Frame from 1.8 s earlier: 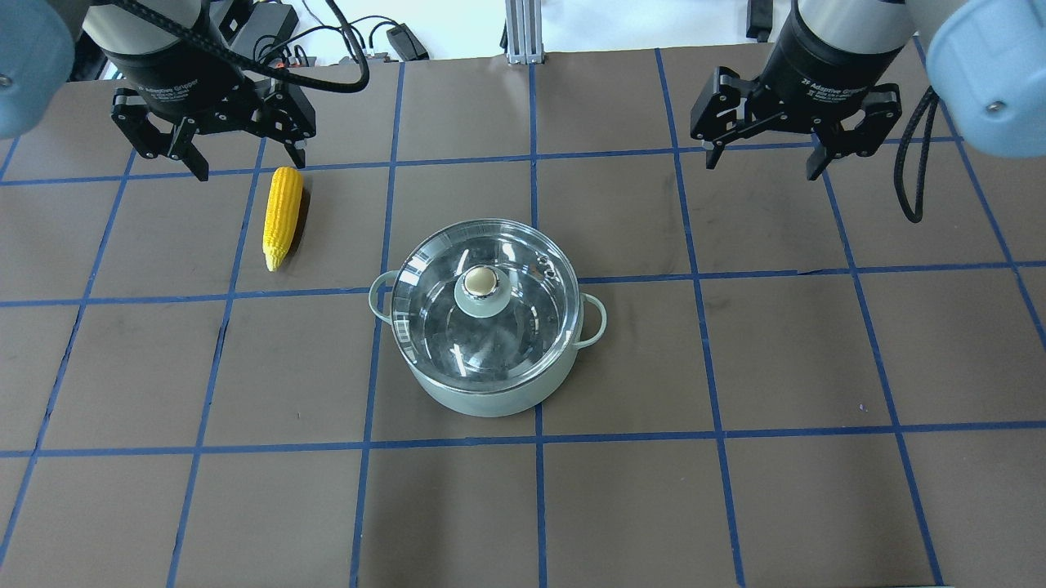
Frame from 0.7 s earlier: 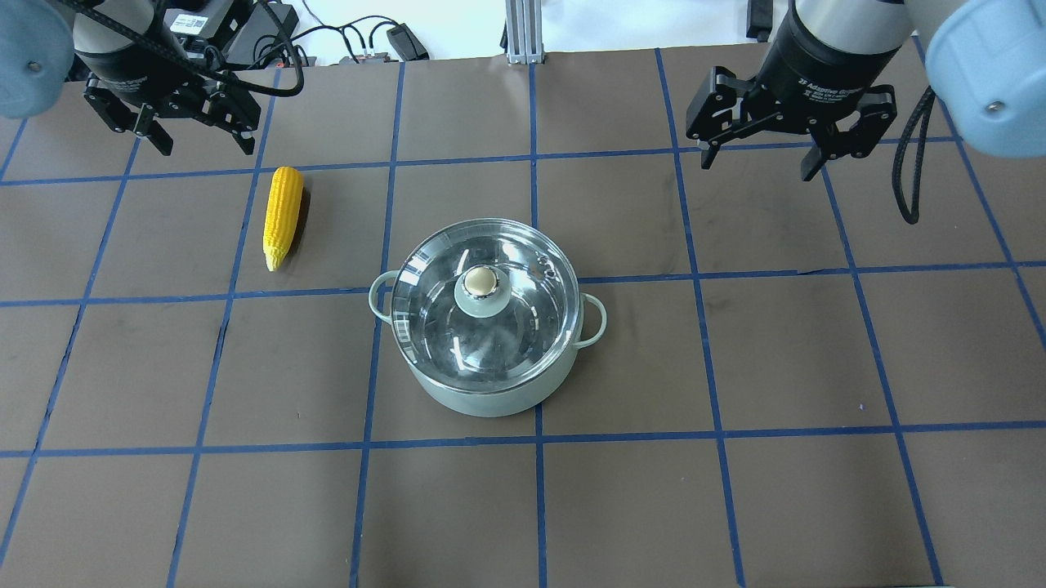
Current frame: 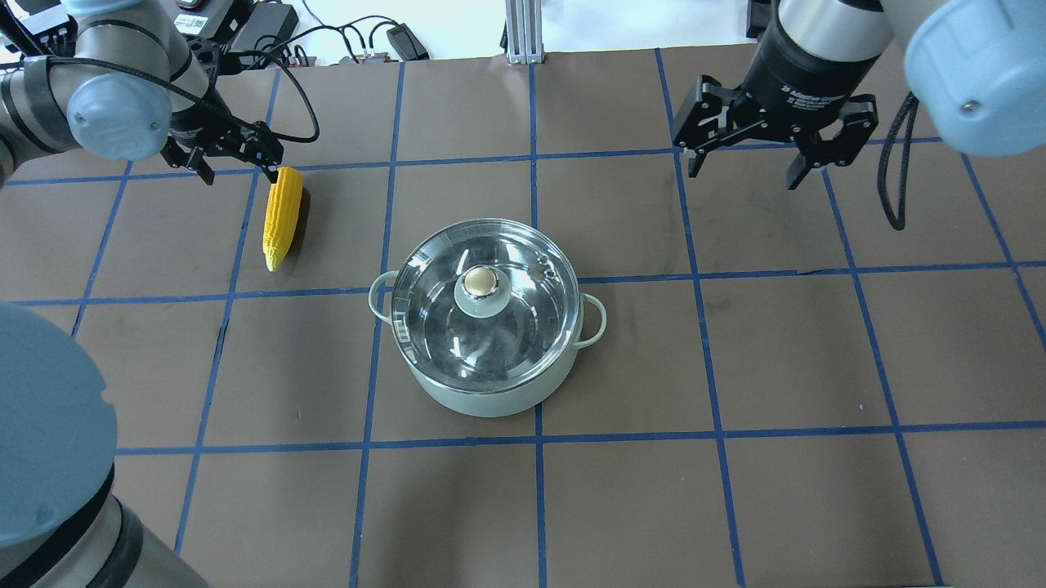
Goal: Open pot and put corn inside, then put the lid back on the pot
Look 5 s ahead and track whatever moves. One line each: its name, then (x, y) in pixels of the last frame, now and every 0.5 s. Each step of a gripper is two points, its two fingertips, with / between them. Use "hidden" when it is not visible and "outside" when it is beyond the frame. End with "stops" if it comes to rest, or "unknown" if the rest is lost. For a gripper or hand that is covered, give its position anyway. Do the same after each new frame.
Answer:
yellow corn cob: (283, 217) (283, 217) (280, 215) (278, 213) (271, 205) (232, 169) (239, 155) (330, 170) (432, 234) (458, 272) (470, 296)
glass pot lid with knob: (485, 304) (485, 304) (485, 304) (485, 304) (485, 304) (486, 300) (540, 274) (696, 246) (754, 249) stops
robot's left gripper: (215, 180)/(273, 178) (246, 201)/(297, 197) (261, 220)/(310, 215) (276, 228)/(307, 224) (273, 220)/(293, 217) (246, 191)/(251, 190) (253, 177)/(256, 176) (351, 180)/(355, 180) (448, 257)/(452, 257) (463, 287)/(467, 287) (476, 294)/(479, 294)
robot's right gripper: (701, 167)/(793, 179) (550, 200)/(627, 214) (469, 246)/(537, 259) (467, 257)/(528, 269) (465, 270)/(514, 281) (470, 270)/(505, 277) (504, 234)/(543, 241) (681, 199)/(729, 202) (734, 206)/(783, 207) stops

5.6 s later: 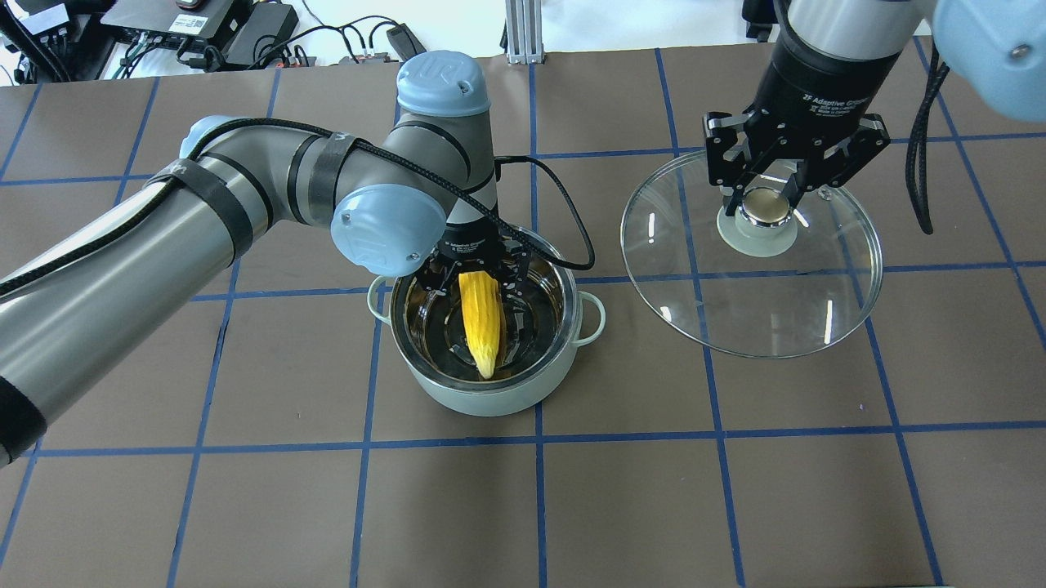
glass pot lid with knob: (752, 253) (732, 261) (711, 268) (654, 277) (518, 289) (483, 298) stops
robot's left gripper: (456, 302)/(499, 298) (435, 282)/(502, 275) (366, 214)/(439, 215) (250, 184)/(329, 182) (217, 177)/(295, 176) (215, 172)/(293, 172) stops
robot's right gripper: (732, 209)/(781, 210) (731, 208)/(780, 210) (727, 211)/(776, 213) (646, 235)/(693, 235) (510, 247)/(548, 252) (470, 262)/(505, 268) stops

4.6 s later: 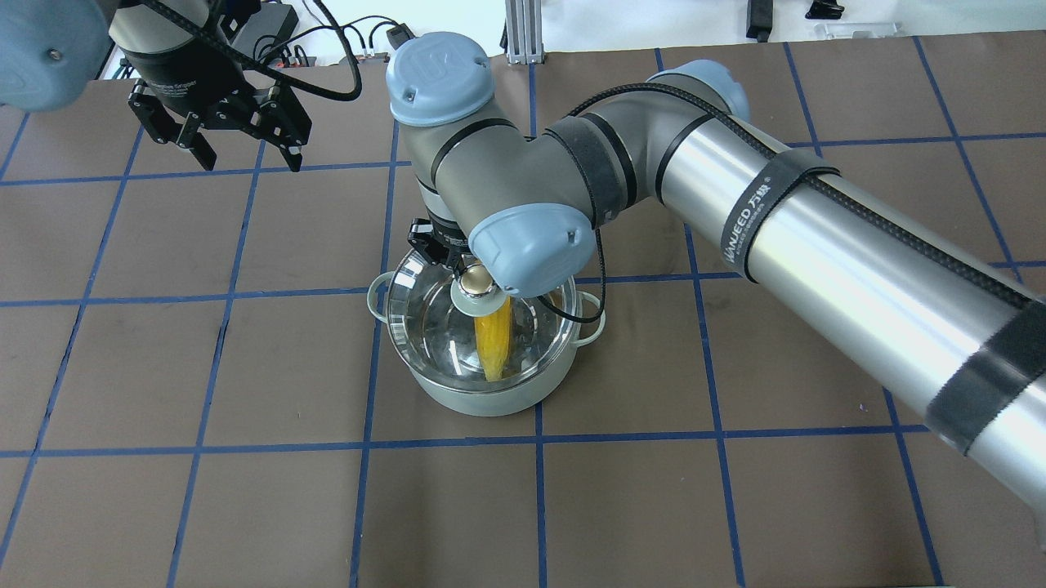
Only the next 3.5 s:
robot's right gripper: (470, 271)/(504, 276) (471, 269)/(505, 274) (467, 267)/(511, 274) (475, 240)/(530, 250) (581, 195)/(667, 205) (721, 170)/(815, 179) stops

